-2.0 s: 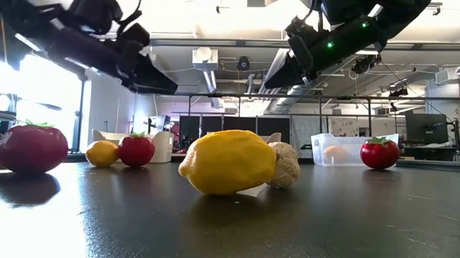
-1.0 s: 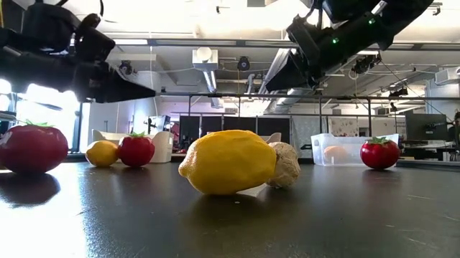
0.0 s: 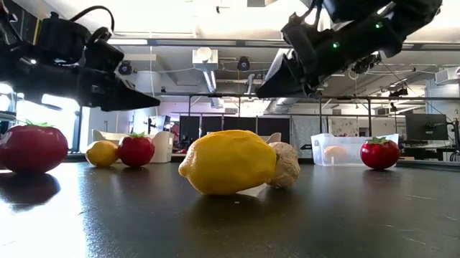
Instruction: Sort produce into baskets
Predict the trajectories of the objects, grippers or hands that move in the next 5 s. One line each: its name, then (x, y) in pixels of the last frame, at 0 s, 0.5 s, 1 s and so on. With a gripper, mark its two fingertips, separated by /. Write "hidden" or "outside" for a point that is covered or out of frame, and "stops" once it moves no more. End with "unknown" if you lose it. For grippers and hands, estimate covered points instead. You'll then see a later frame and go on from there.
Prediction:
right gripper: (255, 92)/(259, 97) (245, 85)/(249, 90) (240, 110)/(243, 113) (236, 125)/(241, 127) (235, 130)/(240, 131) (240, 135)/(247, 136) (250, 135)/(255, 134) (269, 125)/(271, 124) (326, 121)/(329, 120) (363, 134)/(369, 132) (370, 145)/(377, 139)

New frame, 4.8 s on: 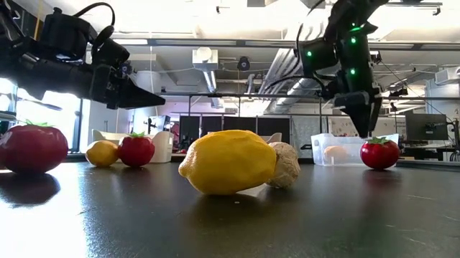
red tomato: (379, 153) (382, 153) (367, 153) (359, 153) (355, 153) (356, 153) (356, 153) (362, 153) (368, 152) (384, 152) (392, 153)
right gripper: (363, 138)/(371, 133) (380, 154)/(386, 148) (364, 150)/(369, 145) (322, 128)/(329, 127) (339, 128)/(346, 123) (345, 133)/(353, 129) (351, 138)/(359, 135) (343, 138)/(354, 136) (349, 145)/(362, 141) (347, 148)/(358, 145) (348, 142)/(357, 141)

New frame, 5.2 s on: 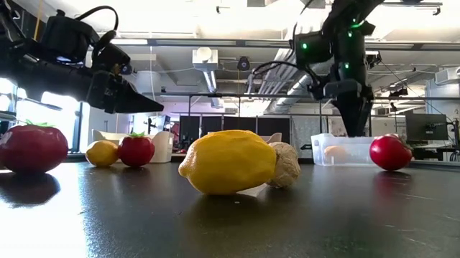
red tomato: (391, 153) (381, 153) (370, 153) (361, 153) (373, 153) (370, 153) (357, 153) (351, 153) (347, 153) (350, 153) (352, 153)
right gripper: (351, 138)/(359, 137) (364, 132)/(369, 132) (377, 128)/(381, 127) (371, 129)/(375, 128) (358, 135)/(364, 133) (366, 147)/(370, 143) (366, 160)/(369, 152) (355, 157)/(362, 150) (347, 152)/(355, 148) (341, 150)/(352, 146) (341, 150)/(352, 145)

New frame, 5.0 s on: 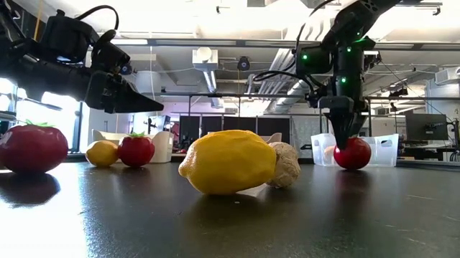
red tomato: (352, 153) (356, 153) (356, 153) (356, 153) (334, 147) (299, 136) (264, 125) (253, 125) (260, 134) (260, 143) (259, 146)
right gripper: (341, 150)/(352, 145) (341, 142)/(351, 139) (341, 130)/(351, 133) (343, 132)/(352, 131) (324, 131)/(333, 128) (291, 126)/(301, 124) (258, 122)/(268, 119) (247, 124)/(258, 121) (251, 131)/(262, 128) (256, 127)/(263, 125) (251, 118)/(255, 117)

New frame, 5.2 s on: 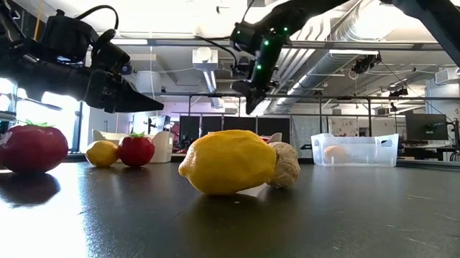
yellow lemon: (103, 153) (103, 153) (103, 153) (103, 153) (103, 153) (103, 153) (103, 153) (103, 153) (102, 153) (105, 142) (112, 123)
left gripper: (165, 105)/(163, 109) (163, 108)/(162, 112) (165, 106)/(163, 110) (160, 116)/(158, 118) (114, 115)/(119, 112) (96, 120)/(101, 117) (99, 131)/(104, 129) (106, 144)/(109, 141) (102, 157)/(103, 151) (103, 148)/(102, 142) (107, 126)/(106, 121)
right gripper: (247, 114)/(251, 113) (237, 101)/(241, 102) (263, 92)/(267, 95) (275, 104)/(278, 107) (276, 105)/(279, 108) (275, 105)/(278, 108) (275, 107)/(278, 110) (277, 110)/(280, 113) (277, 111)/(280, 114) (272, 103)/(276, 106) (264, 89)/(268, 93)

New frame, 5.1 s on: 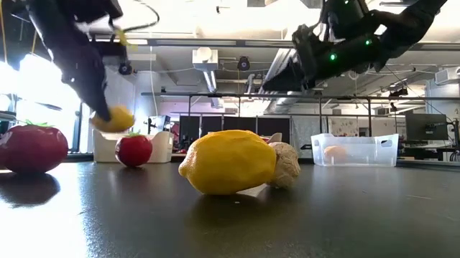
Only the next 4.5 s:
yellow lemon: (113, 119) (175, 80) (185, 66) (193, 55) (218, 57) (271, 68) (319, 94) (333, 117) (334, 135) (340, 150)
left gripper: (108, 121)/(107, 117) (171, 72)/(153, 95) (179, 55)/(170, 87) (185, 42)/(184, 82) (197, 55)/(199, 81) (199, 75)/(203, 89) (191, 86)/(195, 98) stops
right gripper: (262, 86)/(266, 90) (239, 54)/(239, 67) (216, 51)/(219, 66) (195, 47)/(202, 63) (216, 50)/(223, 61) (267, 66)/(276, 67) (313, 94)/(326, 89) (325, 117)/(340, 114) (323, 133)/(341, 133) (323, 139)/(341, 140)

